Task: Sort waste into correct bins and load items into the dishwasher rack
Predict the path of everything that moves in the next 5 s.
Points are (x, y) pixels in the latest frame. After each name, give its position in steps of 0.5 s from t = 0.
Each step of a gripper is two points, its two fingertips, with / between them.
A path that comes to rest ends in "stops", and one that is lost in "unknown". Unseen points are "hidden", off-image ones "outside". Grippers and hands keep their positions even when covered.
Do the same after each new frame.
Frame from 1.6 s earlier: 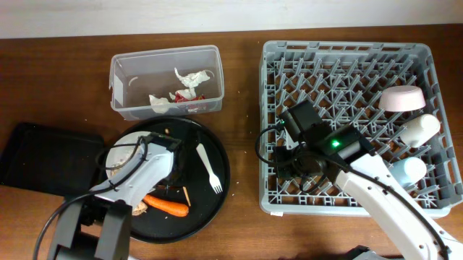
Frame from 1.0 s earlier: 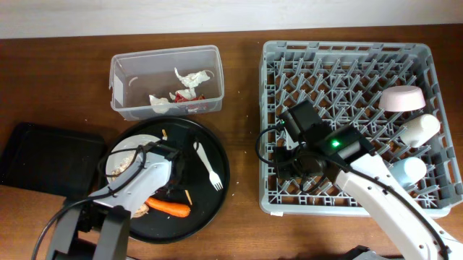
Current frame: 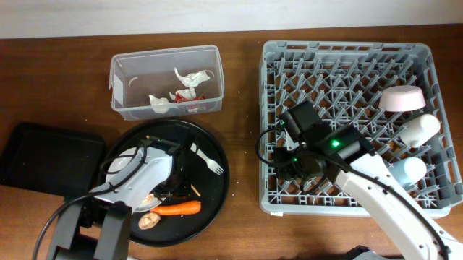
white plate: (137, 180) (137, 183) (135, 179) (122, 155) (82, 148) (65, 140) (68, 133) (63, 118) (88, 121) (141, 138) (178, 163)
rice and nut shell scraps: (138, 185) (139, 188) (137, 184) (121, 158) (85, 160) (69, 161) (70, 165) stops
robot's left gripper: (167, 195)/(179, 195) (170, 189)/(174, 189) (168, 181)/(168, 181) (159, 154)/(159, 154) (116, 136)/(116, 136) (92, 125)/(92, 125) (77, 120)/(77, 120) (60, 110)/(60, 110) (61, 110)/(61, 110) (180, 142)/(180, 142) (196, 163)/(209, 165)

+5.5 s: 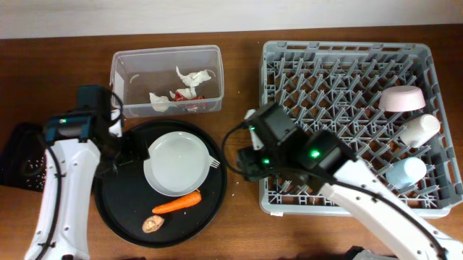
white plate: (176, 163) (176, 164) (202, 140) (228, 116) (286, 100) (339, 88) stops
orange carrot: (177, 204) (177, 204) (178, 210) (178, 217) stops
robot's left gripper: (114, 165)/(147, 154) (106, 168)/(142, 154) (96, 171)/(133, 154) (95, 171)/(132, 154) (95, 171)/(132, 154) (95, 171)/(132, 154) (95, 171)/(132, 154) (95, 171)/(132, 154) (95, 171)/(132, 154) (97, 173)/(134, 155) (81, 191)/(115, 166)
robot's right gripper: (238, 164)/(258, 158) (200, 170)/(215, 168) (206, 175)/(211, 175) (236, 137)/(237, 137) (413, 90)/(413, 90) (374, 102)/(374, 102) (336, 101)/(369, 106) (410, 90)/(411, 90) (346, 91)/(346, 91) (296, 136)/(309, 132) (194, 175)/(208, 156)

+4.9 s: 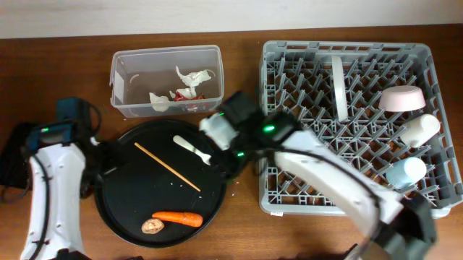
white plastic fork: (197, 152) (197, 152) (196, 149) (196, 149) (196, 149) (196, 149) (196, 150) (204, 151) (239, 154) (273, 157) (295, 160)
wooden chopstick: (168, 167) (168, 167) (166, 168) (227, 158) (287, 148) (285, 144) stops
robot's left gripper: (88, 186)/(125, 165) (80, 193)/(113, 166) stops
robot's right gripper: (213, 171)/(227, 153) (172, 187)/(182, 172) (184, 179)/(184, 179) (290, 126)/(290, 126) (290, 160)/(302, 161) (216, 145)/(229, 130) (192, 163)/(202, 147) (199, 155)/(199, 154) (285, 118)/(286, 118) (296, 139)/(297, 139) (269, 133)/(285, 129)

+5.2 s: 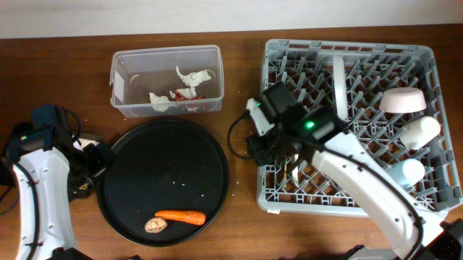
orange carrot: (181, 216) (181, 216) (181, 216) (182, 213) (174, 210) (119, 190) (63, 170) (61, 180) (63, 192) (65, 205) (65, 206)
tan walnut-like food scrap: (156, 225) (156, 225) (156, 225) (156, 225) (156, 223) (156, 220) (156, 217) (157, 217) (159, 217) stops
rice and nut shell scraps: (72, 164) (72, 164) (72, 164) (72, 164) (72, 164) (72, 164) (72, 164) (74, 170) (77, 177) (79, 184) (79, 184)
round black tray: (163, 183) (163, 183) (163, 183) (163, 183) (165, 181) (168, 178) (171, 176) stops
rectangular black bin: (51, 160) (51, 160) (51, 160) (51, 160) (51, 160) (51, 160) (51, 160) (52, 170) (54, 180) (56, 191) (56, 191)
robot's left gripper: (83, 192)/(115, 166) (140, 209)/(174, 193) (183, 225)/(209, 199) (176, 218)/(193, 198) (177, 214)/(183, 207) (159, 170)/(166, 165) (52, 167)/(55, 159) (66, 189)/(69, 182) (82, 195)/(85, 188) (58, 211)/(62, 194) (83, 172)/(88, 163)
robot's right gripper: (250, 152)/(266, 145) (280, 152)/(297, 150) (284, 151)/(302, 149) stops

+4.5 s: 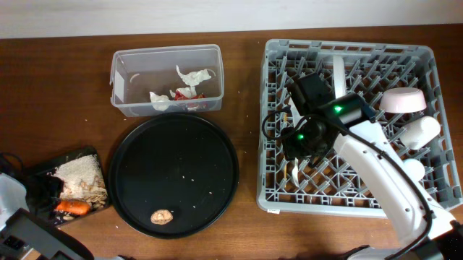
orange carrot: (65, 206) (65, 206) (68, 200) (75, 186) (81, 176) (86, 164) stops
tan walnut-like food scrap: (161, 217) (161, 217) (164, 217) (173, 217) (177, 217) (176, 217) (176, 217) (176, 217) (178, 217) (180, 208) (175, 174)
rice and nut shell scraps: (79, 184) (79, 184) (82, 182) (90, 176) (100, 166) (107, 152) stops
round black tray: (174, 176) (174, 176) (176, 175) (182, 175) (189, 177) (193, 178) stops
rectangular black bin: (56, 191) (56, 191) (59, 186) (66, 173) (76, 160) (85, 146) stops
robot's left gripper: (57, 212)/(62, 194) (86, 169)/(90, 163) (97, 167)/(97, 167) (119, 151)/(119, 151) (130, 140)/(130, 140) (128, 144)/(140, 133) (166, 176)/(194, 173) (166, 216)/(197, 216) (167, 221)/(196, 219) (179, 218)/(189, 217) (153, 156)/(162, 152)

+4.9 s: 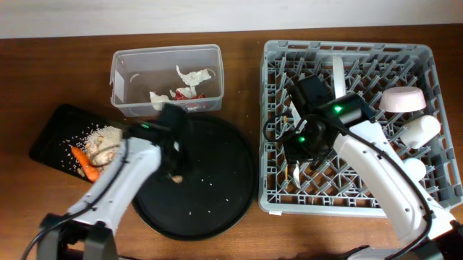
tan walnut-like food scrap: (175, 174) hidden hidden hidden hidden hidden (93, 148) stops
robot's left gripper: (171, 173)/(180, 170) (93, 146)/(100, 140) (90, 159)/(108, 140) (147, 161)/(174, 154) (130, 193)/(167, 183) (112, 182)/(153, 174) stops
robot's right gripper: (287, 157)/(305, 155) (287, 157)/(305, 155) (287, 157)/(305, 155) (275, 151)/(301, 148) (317, 150)/(352, 158) (333, 157)/(373, 159) (337, 161)/(378, 163) (343, 178)/(385, 178) (330, 153)/(370, 149) (317, 161)/(355, 154) (317, 161)/(355, 154)

